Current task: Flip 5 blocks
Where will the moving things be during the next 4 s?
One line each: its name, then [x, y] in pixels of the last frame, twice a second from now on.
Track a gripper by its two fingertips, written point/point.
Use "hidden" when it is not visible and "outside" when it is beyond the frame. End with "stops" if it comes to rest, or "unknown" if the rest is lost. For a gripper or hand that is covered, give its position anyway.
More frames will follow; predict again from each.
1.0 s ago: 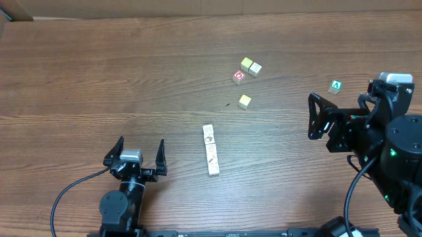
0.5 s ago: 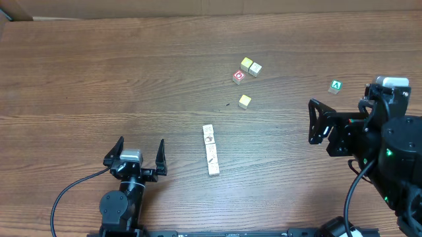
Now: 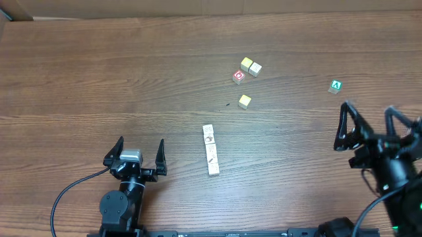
robot's right gripper: [343, 104]/[384, 109] [315, 130]/[345, 126] [310, 131]/[339, 130] [307, 133]/[339, 133] stops

